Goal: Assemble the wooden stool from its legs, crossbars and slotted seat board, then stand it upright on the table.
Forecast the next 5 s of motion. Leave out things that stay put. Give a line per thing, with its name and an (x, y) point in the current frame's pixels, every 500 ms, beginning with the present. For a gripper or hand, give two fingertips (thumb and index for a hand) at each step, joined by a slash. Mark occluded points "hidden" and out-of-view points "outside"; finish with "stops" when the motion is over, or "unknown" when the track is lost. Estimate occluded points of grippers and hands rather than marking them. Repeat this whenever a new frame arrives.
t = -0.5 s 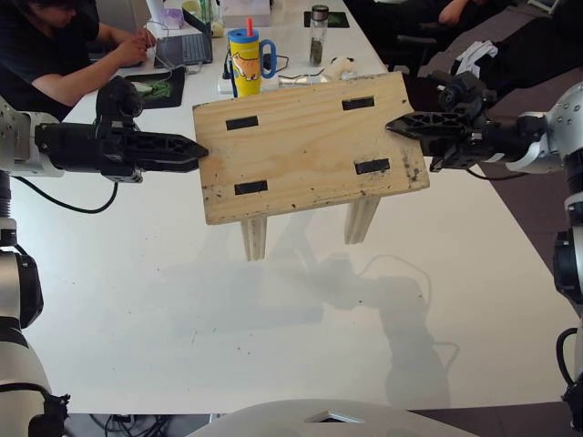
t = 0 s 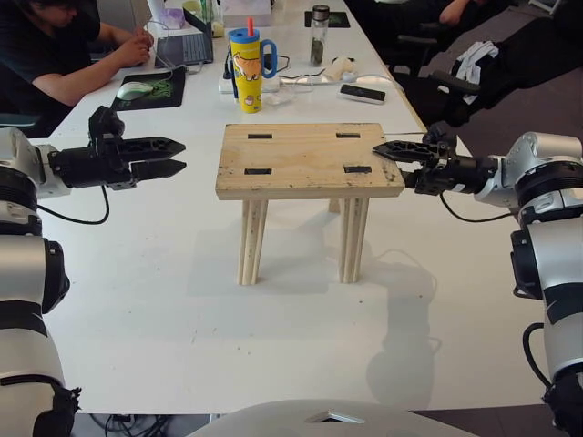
wooden stool: (307, 185) (307, 185) (307, 185) (306, 175) (303, 151) (300, 127) (299, 112) stops
left gripper: (186, 147)/(187, 165) (220, 194)/(221, 213) (255, 242)/(256, 261) (264, 257)/(265, 275) (236, 224)/(237, 239) (207, 190)/(208, 203) (199, 172)/(199, 183) (220, 175)/(219, 186) (238, 179)/(236, 190) (243, 180)/(242, 190) (246, 178)/(245, 189)
right gripper: (373, 149)/(383, 170) (356, 199)/(364, 218) (340, 249)/(345, 265) (333, 267)/(336, 281) (340, 235)/(341, 248) (346, 203)/(347, 215) (347, 182)/(348, 193) (341, 176)/(342, 188) (334, 174)/(335, 187) stops
human hand on the left: (143, 41)/(148, 39) (143, 42)/(148, 40) (142, 42)/(148, 41) (142, 43)/(148, 42) (142, 43)/(148, 43) (142, 44)/(148, 43) (142, 49)/(147, 50) (140, 63)/(146, 67) (134, 80)/(142, 83) stops

